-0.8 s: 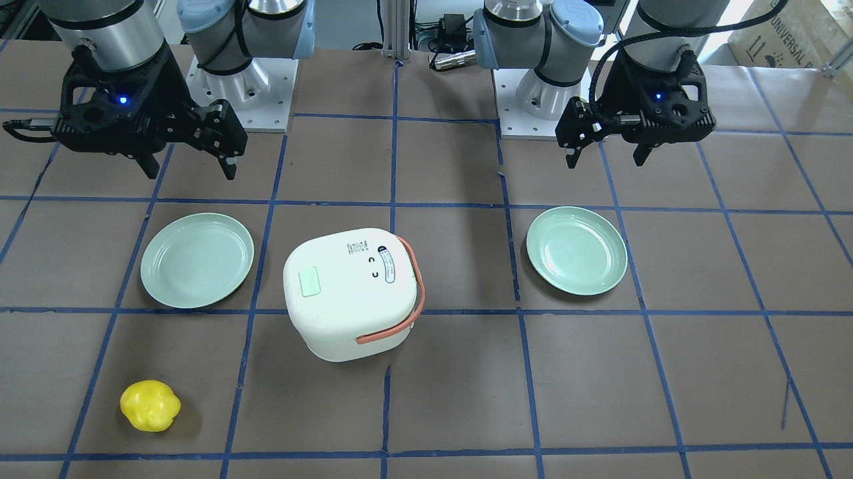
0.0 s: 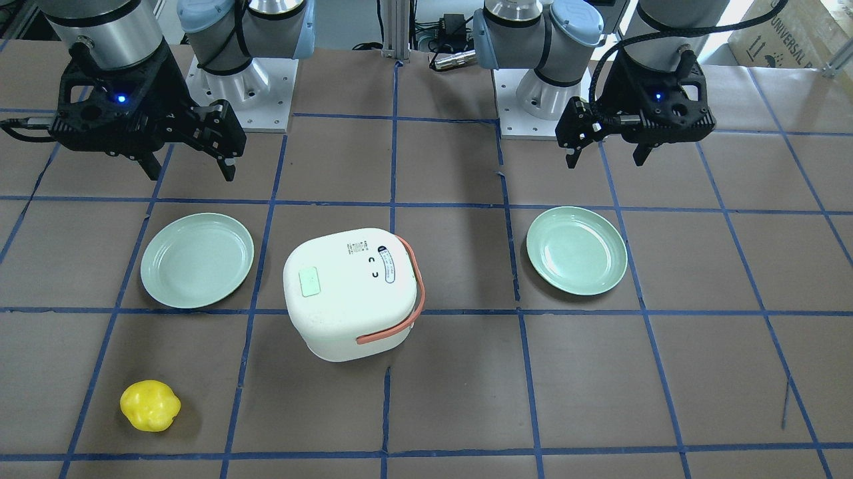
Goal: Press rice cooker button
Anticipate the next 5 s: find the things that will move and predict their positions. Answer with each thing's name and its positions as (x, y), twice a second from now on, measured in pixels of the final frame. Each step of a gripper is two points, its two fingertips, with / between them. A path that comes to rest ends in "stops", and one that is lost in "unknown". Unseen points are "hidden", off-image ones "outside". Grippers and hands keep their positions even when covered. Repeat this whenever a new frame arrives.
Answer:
robot's right gripper: (229, 177)/(159, 175) (224, 181)/(189, 181) (226, 191)/(224, 191) (253, 232)/(253, 232) (287, 274)/(287, 274) (306, 282)/(306, 282) stops

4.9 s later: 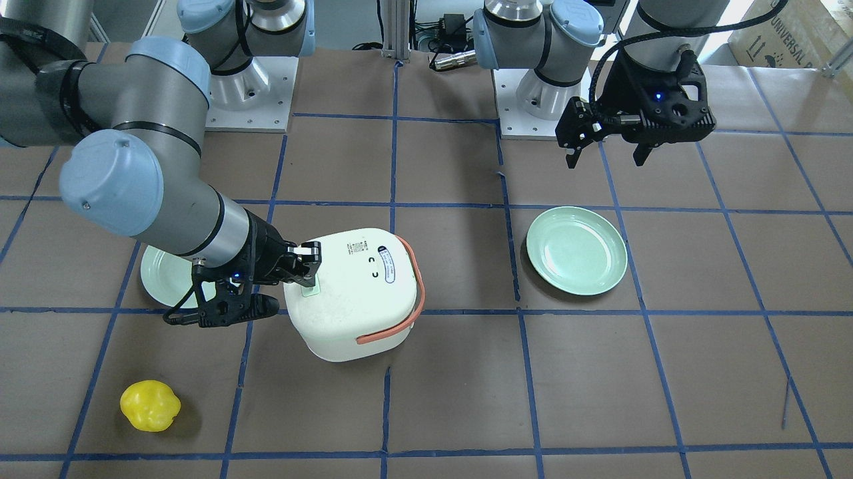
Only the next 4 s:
robot's right gripper: (309, 281)/(309, 281) (309, 286)/(309, 286) (308, 283)/(308, 283) (298, 250)/(297, 250) (276, 218)/(246, 220) (240, 183)/(168, 179) (221, 172)/(150, 164) (224, 182)/(154, 175) (231, 193)/(163, 185)

